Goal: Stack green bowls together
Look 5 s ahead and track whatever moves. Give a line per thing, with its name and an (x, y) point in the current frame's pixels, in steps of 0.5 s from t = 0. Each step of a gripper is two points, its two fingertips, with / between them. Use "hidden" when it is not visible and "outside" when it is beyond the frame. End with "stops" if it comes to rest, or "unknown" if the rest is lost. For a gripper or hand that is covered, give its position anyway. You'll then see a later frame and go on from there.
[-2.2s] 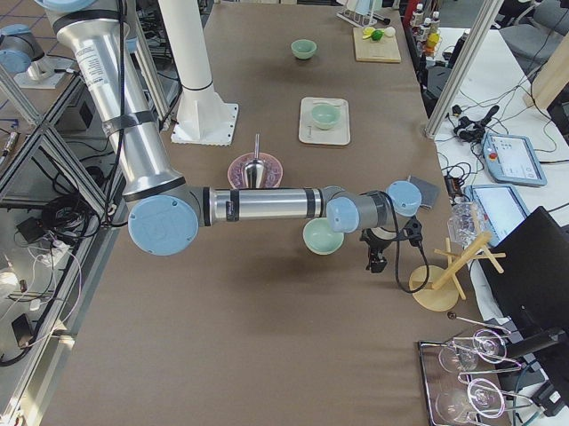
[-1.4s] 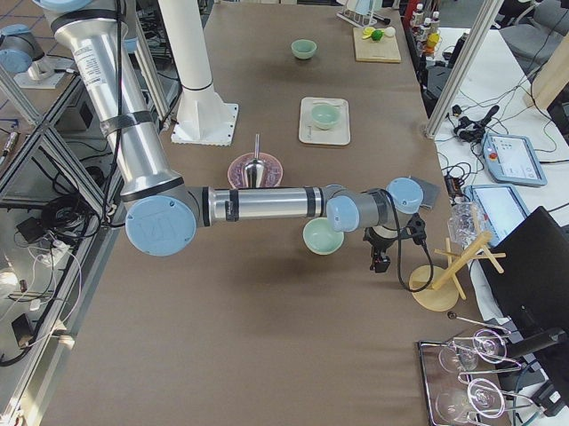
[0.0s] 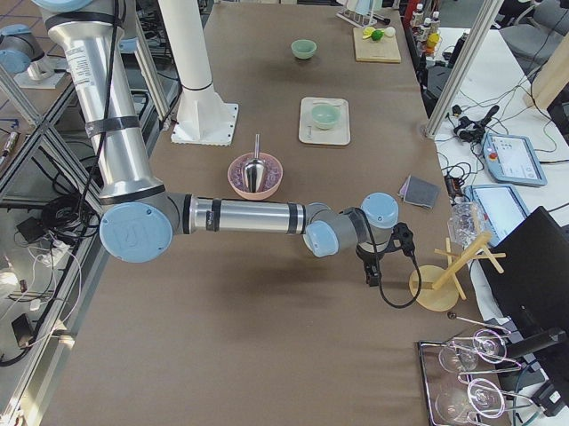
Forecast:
green bowl: (323, 236) (323, 236) (323, 236) (323, 236) (325, 232) (339, 197) (353, 162) (348, 140) (341, 119) (337, 107) hidden
green bowl: (303, 49) (303, 49) (303, 49) (303, 49) (303, 49) (303, 49) (303, 49) (306, 51) (309, 53) (314, 57) (322, 65)
right gripper: (373, 287)/(369, 282) (368, 267)/(364, 263) (358, 256)/(354, 251) (341, 259)/(338, 254) (328, 257)/(325, 252) (340, 218)/(338, 213) (352, 179)/(351, 175) (345, 155)/(344, 151) (336, 133)/(336, 130) (331, 122)/(331, 119) (331, 125)/(331, 122)
left gripper: outside outside outside outside (330, 12)/(332, 12) (323, 26)/(324, 25) (315, 40)/(316, 37) (313, 44)/(314, 42) (311, 48)/(313, 46) (314, 54)/(315, 52) (321, 62)/(323, 60)

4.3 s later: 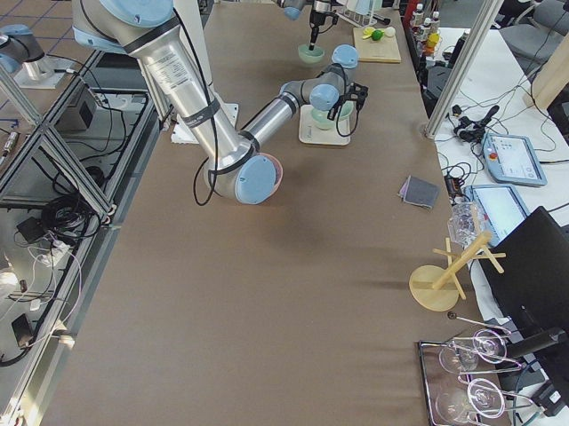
green bowl: (337, 107) hidden hidden hidden hidden hidden (325, 114) stops
green bowl: (310, 54) (319, 61) (327, 69) (336, 76) (332, 89) (328, 103) (326, 110) stops
right gripper: (331, 121)/(331, 117) (331, 124)/(331, 120) (331, 127)/(331, 124) (331, 130)/(331, 127) (343, 146)/(342, 142) (356, 163)/(355, 158) (368, 190)/(366, 186) (379, 230)/(376, 226) (387, 264)/(383, 261) (387, 280)/(382, 277) (382, 290)/(376, 286)
left gripper: (310, 51)/(312, 49) (318, 58)/(320, 56) (325, 66)/(327, 64) (333, 74)/(335, 72) (336, 74)/(339, 74) (338, 73)/(344, 75) (339, 62)/(344, 65) (336, 39)/(340, 41) (334, 22)/(337, 23) outside outside

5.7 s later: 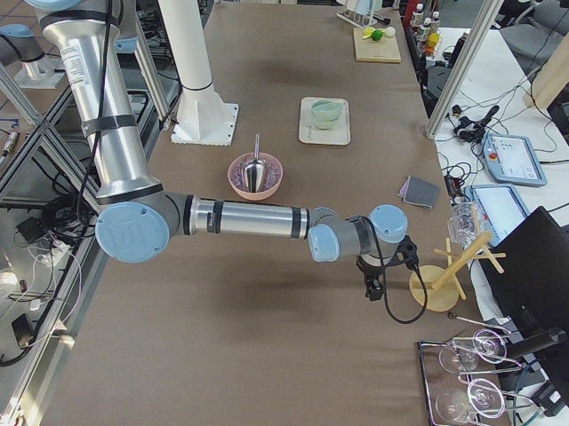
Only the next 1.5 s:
right gripper: (375, 301)/(369, 296) (366, 303)/(361, 298) (360, 306)/(355, 300) (354, 308)/(349, 303)

